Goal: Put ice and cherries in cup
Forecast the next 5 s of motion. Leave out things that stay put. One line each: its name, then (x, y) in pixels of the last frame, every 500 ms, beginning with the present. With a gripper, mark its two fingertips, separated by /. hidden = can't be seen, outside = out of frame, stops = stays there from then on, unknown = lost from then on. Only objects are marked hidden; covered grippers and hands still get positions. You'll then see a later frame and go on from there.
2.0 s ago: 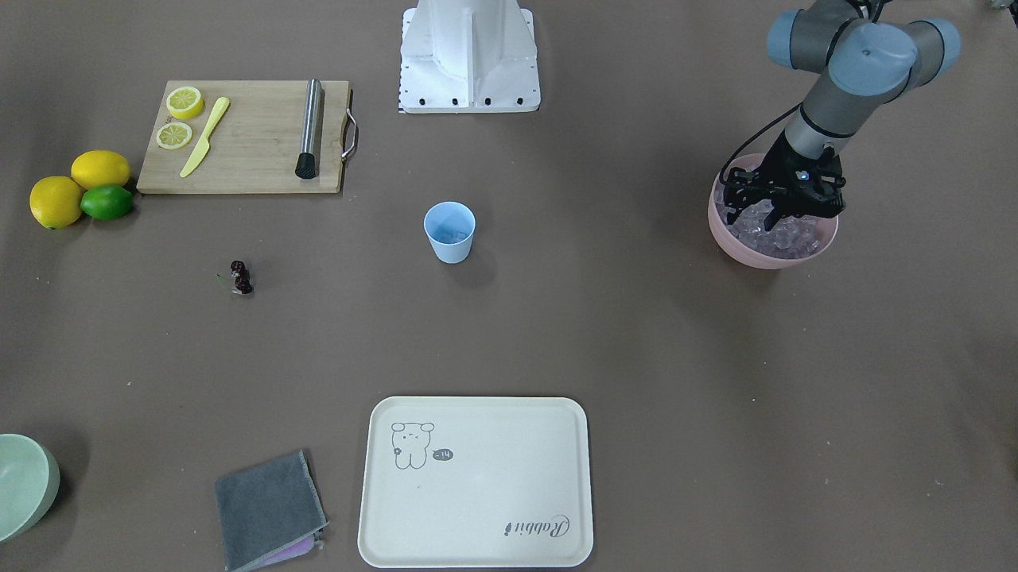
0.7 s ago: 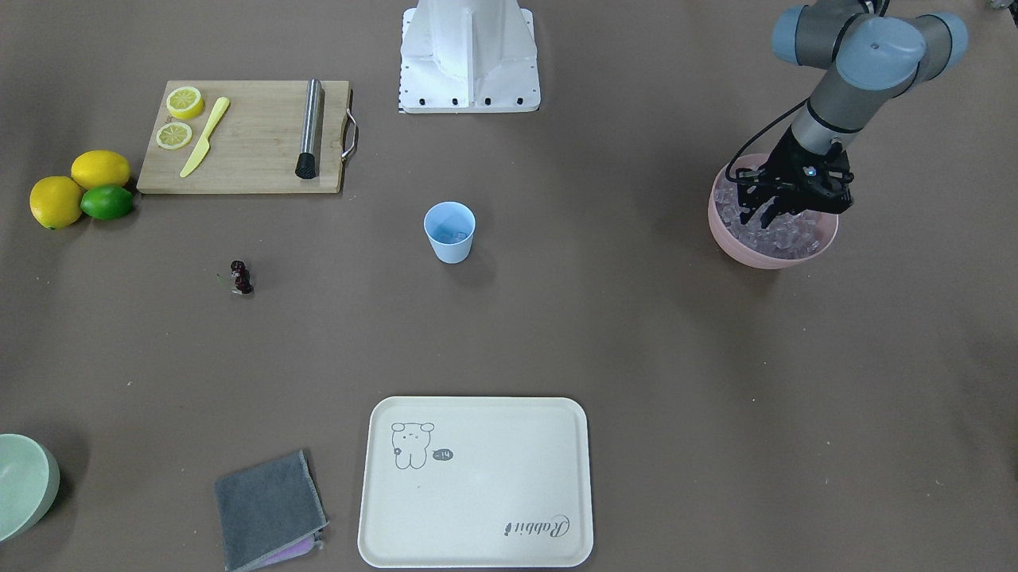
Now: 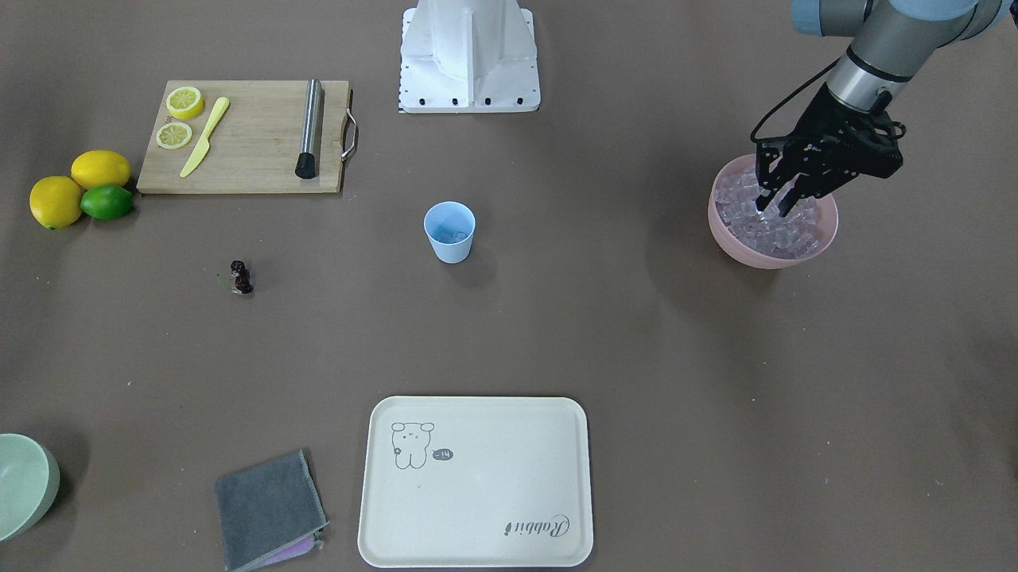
clear ice cube: (771, 207) (660, 206) (548, 205) (481, 209) (462, 218) (453, 224) (452, 238) stops
robot's left gripper: (768, 218)/(749, 213) (657, 237)/(638, 230) (529, 215)/(510, 209) (485, 213)/(467, 207) (470, 221)/(452, 215) (460, 224)/(442, 219) (468, 220)/(426, 207) (493, 211)/(436, 191) (559, 215)/(501, 192) (659, 214)/(599, 190) (705, 213)/(644, 188)
robot's right gripper: outside outside outside outside outside outside outside outside outside (23, 237)/outside (173, 256)/(107, 273)

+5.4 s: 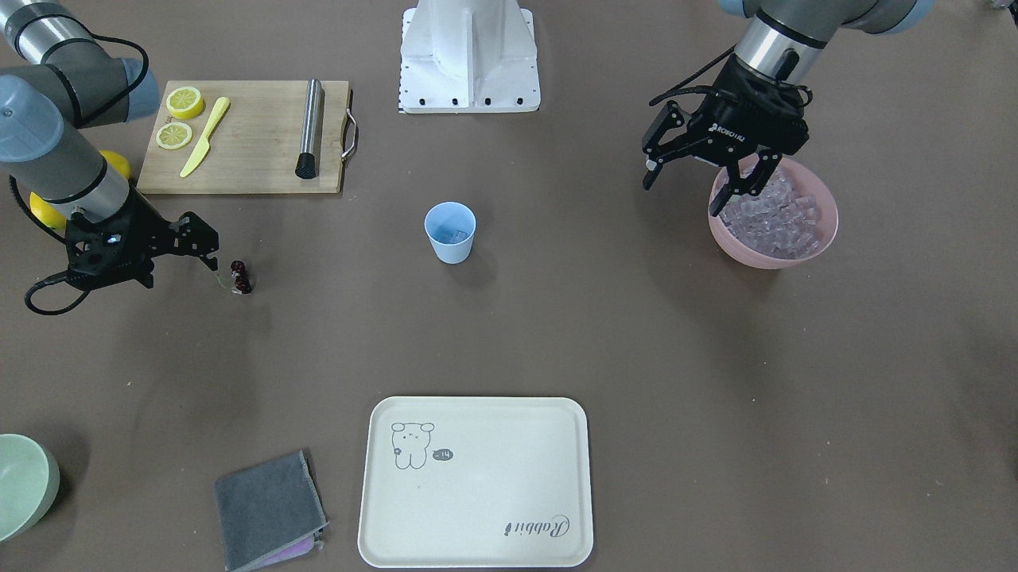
dark red cherries: (240, 278) (240, 278) (240, 278) (240, 278) (240, 278) (240, 278) (240, 278) (240, 278) (242, 277) (253, 271) (264, 265)
robot's right gripper: (213, 267)/(154, 283) (224, 267)/(167, 283) (242, 263)/(191, 275) (244, 265)/(200, 276) (246, 276)/(206, 284) (247, 279)/(209, 287) (245, 277)/(210, 285) (240, 278)/(211, 285) (227, 278)/(226, 279) (213, 271)/(212, 271) (248, 265)/(246, 266)

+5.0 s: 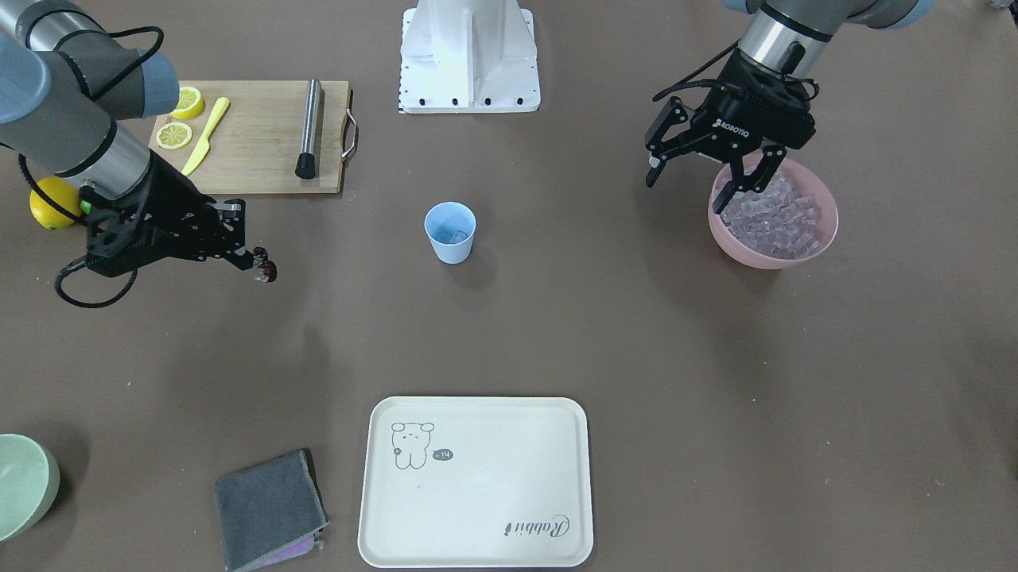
dark red cherries: (264, 265) (361, 248) (422, 228) (450, 224) (449, 235) stops
robot's left gripper: (712, 210)/(651, 186) (726, 214)/(664, 191) (746, 218)/(682, 197) (746, 218)/(683, 197) (746, 218)/(682, 197) (771, 239)/(708, 222) (878, 289)/(814, 280) outside outside outside outside
robot's right gripper: (250, 265)/(249, 266) (354, 248)/(353, 249) (430, 221)/(429, 222) (444, 215)/(443, 215) (456, 205)/(422, 218) (419, 206)/(358, 221) (304, 244)/(234, 255) (60, 250)/outside outside outside outside

